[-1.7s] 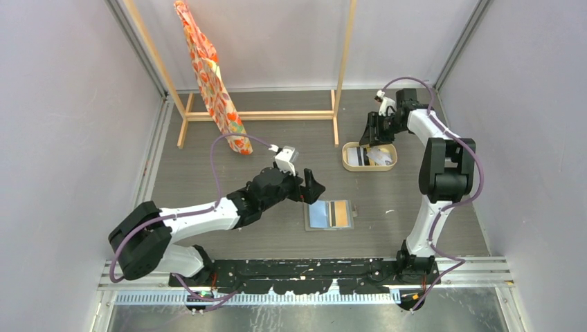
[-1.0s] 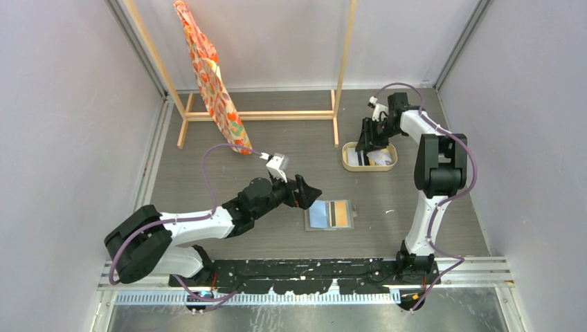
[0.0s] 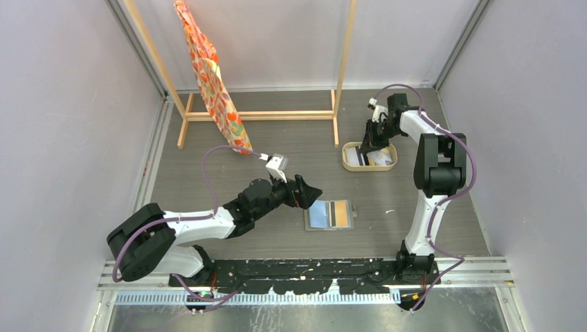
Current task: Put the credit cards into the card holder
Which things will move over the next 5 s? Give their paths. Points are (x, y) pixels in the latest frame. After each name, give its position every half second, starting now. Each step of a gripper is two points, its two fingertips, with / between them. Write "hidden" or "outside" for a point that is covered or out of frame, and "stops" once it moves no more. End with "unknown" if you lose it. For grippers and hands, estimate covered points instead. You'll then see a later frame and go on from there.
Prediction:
white credit card with black stripe: (357, 156) (357, 156) (361, 153) (363, 150) (364, 144) (361, 140) (357, 142) (352, 145) (350, 150) (341, 166) (332, 180)
robot's left gripper: (302, 184)/(321, 190) (302, 184)/(321, 190) (302, 184)/(321, 190) (302, 185)/(320, 191) (315, 173)/(332, 178) (330, 167)/(344, 163) (340, 162)/(349, 156) (346, 156)/(349, 151) (348, 152)/(349, 151) (334, 178)/(335, 178) (331, 181)/(331, 181)
robot's right gripper: (361, 152)/(361, 152) (362, 150)/(362, 150) (366, 145)/(366, 145) (369, 144)/(369, 144) (371, 137)/(371, 138) (368, 133)/(368, 133) (365, 136)/(365, 136) (359, 139)/(359, 139) (357, 145)/(357, 145) (347, 165)/(352, 166) (337, 174)/(338, 174)

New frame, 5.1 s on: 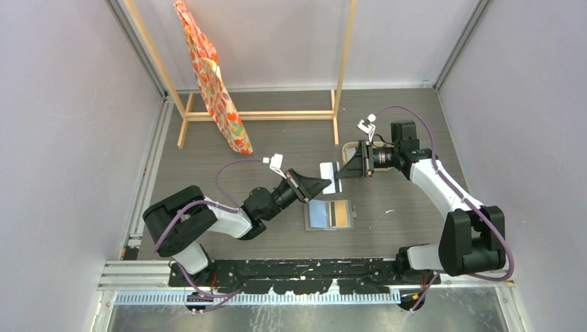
white credit card with black stripe: (330, 178) (332, 175) (343, 177) (343, 193) (340, 196) (339, 198) (338, 201) (337, 199) (334, 197) stops
grey folding card holder: (329, 215) (329, 215) (329, 215) (329, 215) (329, 215) (329, 215) (329, 215) (329, 212) (327, 201) stops
robot's left gripper: (330, 180)/(330, 180) (331, 177)/(331, 177) (307, 189)/(318, 189) (288, 206)/(304, 207) (303, 209)/(313, 209) (308, 208)/(315, 207) (308, 212)/(314, 211) (313, 211)/(314, 211) (311, 199)/(312, 199) stops
robot's right gripper: (336, 176)/(337, 175) (335, 177)/(335, 177) (346, 178)/(346, 178) (344, 196)/(344, 196) (343, 197)/(343, 197) (341, 200)/(341, 200) (341, 201)/(341, 201) (340, 201)/(340, 201) (336, 197)/(336, 197) stops

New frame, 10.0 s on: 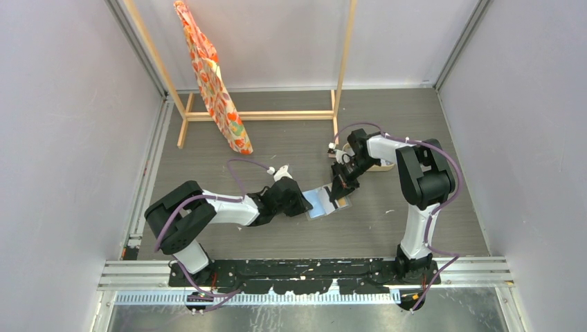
robot's right gripper: (331, 201)/(331, 201) (327, 200)/(328, 200) (325, 200)/(325, 200) (323, 200)/(323, 200) (322, 200)/(323, 200) (322, 201)/(323, 201) (320, 203)/(323, 203) (320, 204)/(324, 203) (318, 207)/(325, 204) (320, 206)/(328, 200) (323, 203)/(325, 201)

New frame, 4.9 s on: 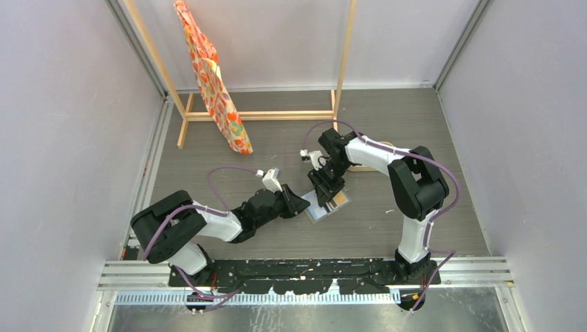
robot's left gripper: (307, 202)/(309, 202) (307, 203)/(309, 203) (307, 204)/(308, 204) (306, 204)/(308, 204) (302, 205)/(307, 205) (301, 208)/(308, 206) (301, 207)/(308, 206) (302, 206)/(309, 205) (304, 203)/(311, 203) (278, 202)/(301, 204) (288, 211)/(303, 206)
robot's right gripper: (321, 205)/(327, 201) (326, 197)/(326, 197) (324, 200)/(324, 200) (323, 201)/(323, 201) (328, 191)/(328, 191) (319, 199)/(325, 196) (317, 201)/(324, 199) (315, 204)/(321, 201) (332, 186)/(336, 181) (345, 182)/(351, 177) (344, 183)/(351, 179)

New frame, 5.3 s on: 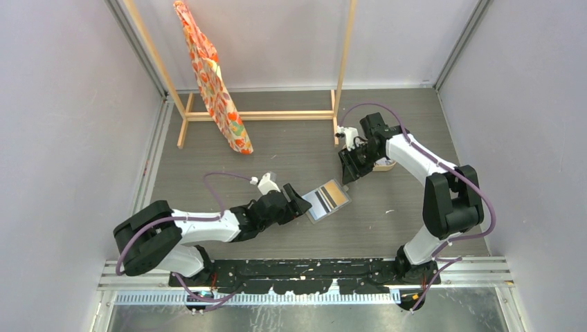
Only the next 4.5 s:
robot's left gripper: (297, 211)/(310, 204) (298, 214)/(310, 206) (301, 214)/(313, 205) (303, 212)/(316, 203) (306, 206)/(317, 198) (314, 201)/(323, 196) (316, 199)/(319, 197) (306, 196)/(307, 196) (309, 194)/(318, 193) (320, 196)/(331, 195)
robot's right gripper: (344, 183)/(350, 179) (337, 190)/(342, 187) (340, 196)/(345, 192) (339, 197)/(344, 194) (340, 197)/(345, 195) (339, 198)/(344, 195) (337, 197)/(343, 194) (340, 184)/(346, 180) stops

